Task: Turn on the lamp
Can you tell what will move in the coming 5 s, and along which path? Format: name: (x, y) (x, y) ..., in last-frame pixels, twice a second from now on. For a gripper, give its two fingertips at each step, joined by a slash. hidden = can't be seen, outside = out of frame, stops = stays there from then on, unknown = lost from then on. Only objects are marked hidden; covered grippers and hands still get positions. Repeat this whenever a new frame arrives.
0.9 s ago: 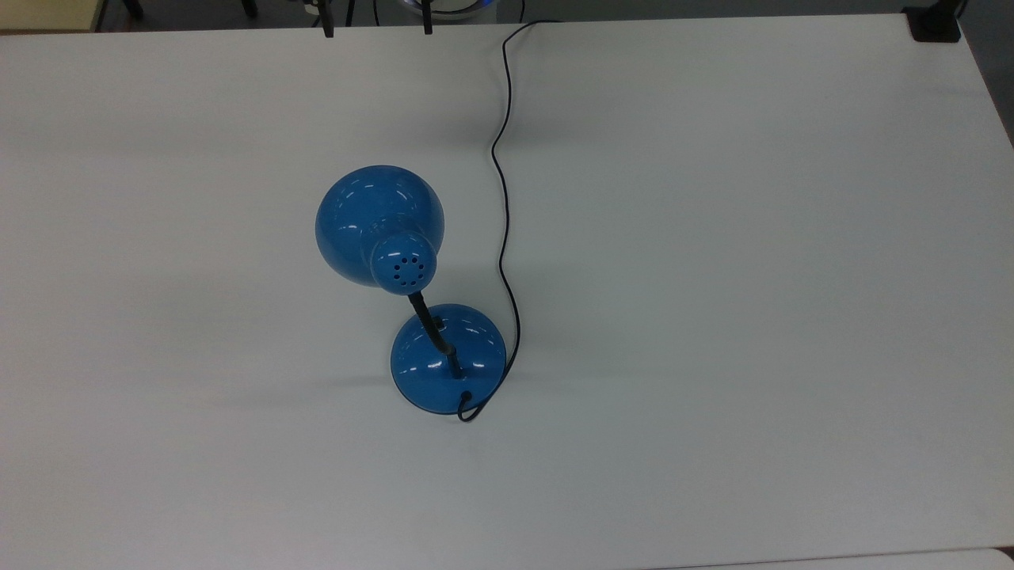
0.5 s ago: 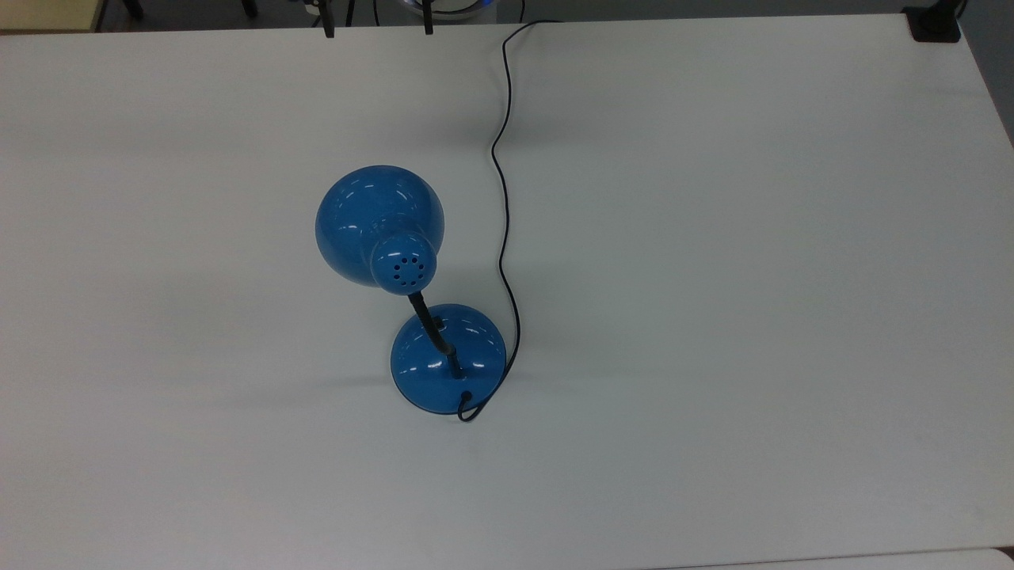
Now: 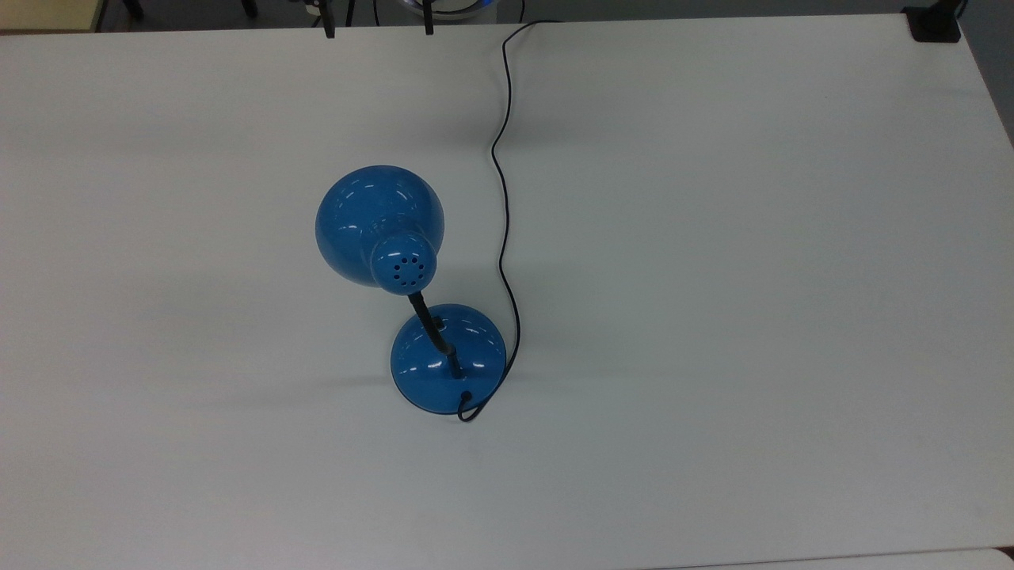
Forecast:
black robot gripper: (331, 36)/(429, 33) (331, 42)/(428, 28) (333, 68)/(422, 40) (358, 127)/(402, 115) (393, 204)/(415, 200) (423, 274)/(433, 274) (433, 309)/(441, 309) (434, 324)/(442, 324) (436, 334)/(444, 332) stops

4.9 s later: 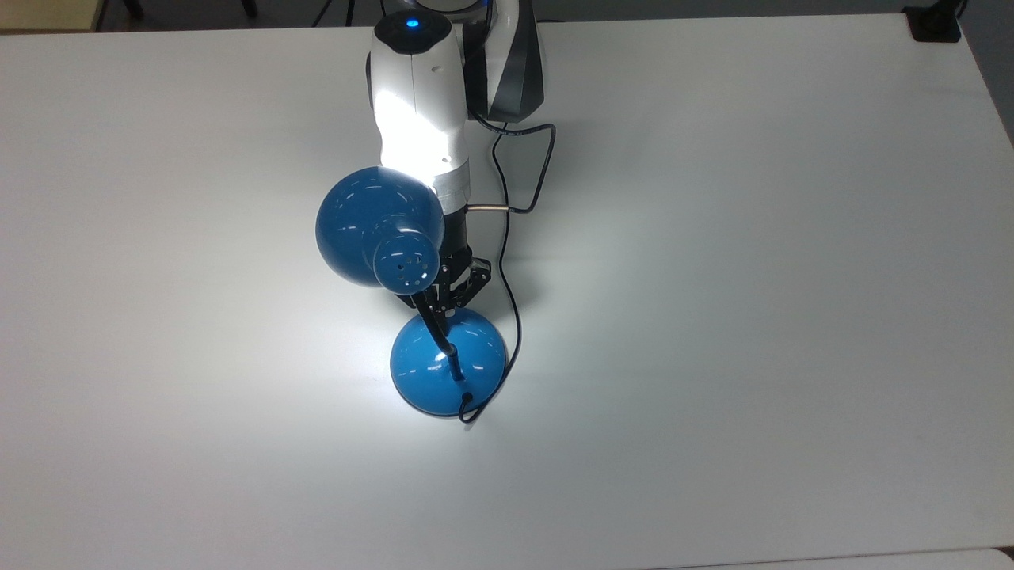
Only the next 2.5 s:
black robot gripper: (437, 337)/(445, 336) (432, 333)/(440, 331) (408, 246)/(419, 246) (379, 155)/(409, 154) (340, 65)/(425, 61) (323, 35)/(423, 35)

